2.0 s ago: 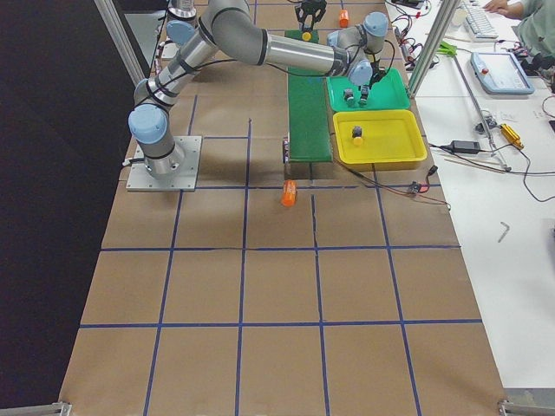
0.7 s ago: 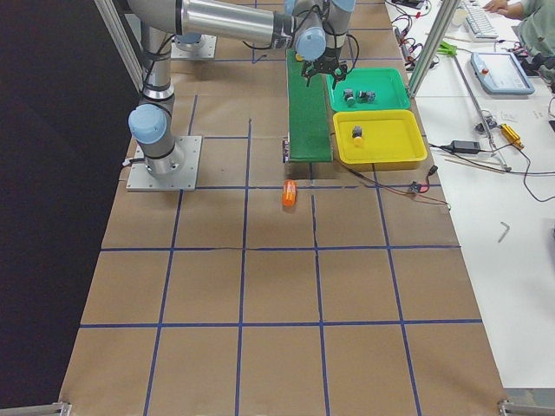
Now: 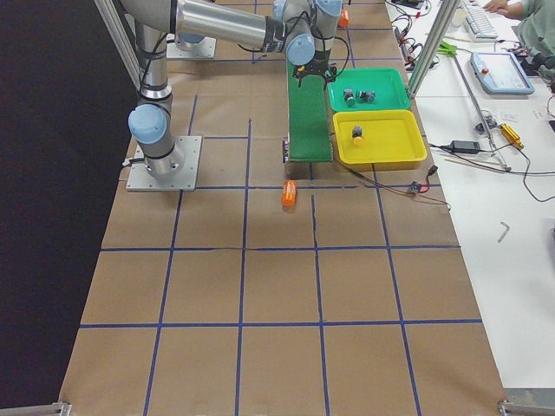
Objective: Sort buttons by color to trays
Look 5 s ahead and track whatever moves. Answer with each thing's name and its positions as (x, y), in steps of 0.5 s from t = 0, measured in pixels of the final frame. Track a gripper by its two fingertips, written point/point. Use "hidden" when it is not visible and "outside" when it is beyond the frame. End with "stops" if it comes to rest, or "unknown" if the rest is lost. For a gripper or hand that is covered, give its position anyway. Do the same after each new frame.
yellow push button: hidden hidden (302, 82) (302, 87) (302, 94) (303, 103) (306, 113) (308, 122) (318, 123) (340, 119) (372, 121)
orange cylinder: (343, 18) (343, 18) (343, 18) (341, 13) (331, 9) (317, 14) (309, 25) (301, 35) hidden hidden hidden
robot's left gripper: (347, 7)/(330, 7) (348, 14)/(332, 14) (348, 20)/(333, 20) (346, 19)/(337, 19) (333, 15)/(324, 14) (320, 20)/(310, 20) (309, 32)/(300, 31) (304, 38)/(292, 37) (311, 29)/(293, 29) (307, 2)/(290, 4) outside
robot's right gripper: (300, 87)/(323, 90) (301, 89)/(324, 91) (301, 89)/(323, 92) (298, 85)/(320, 87) (294, 83)/(315, 85) (294, 98)/(315, 98) (298, 108)/(317, 108) (302, 122)/(312, 122) (309, 127)/(319, 127) (340, 114)/(350, 114) (369, 123)/(380, 122)

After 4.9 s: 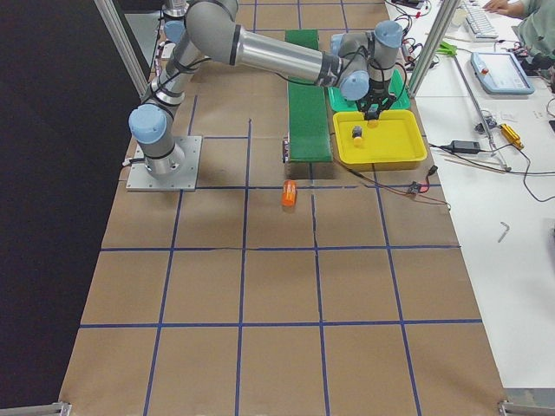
yellow push button: (372, 119) (374, 127) (375, 133) stops
orange cylinder: hidden hidden (302, 70) (302, 77) (302, 85) (302, 94) (303, 104) (304, 113) (304, 123) (305, 132) (305, 139)
robot's right gripper: (365, 118)/(375, 117) (372, 131)/(382, 130) (367, 114)/(390, 114) (341, 80)/(366, 88) (317, 52)/(329, 69) (297, 51)/(299, 69) (299, 52)/(300, 69) (299, 53)/(299, 70) (294, 54)/(294, 71) stops

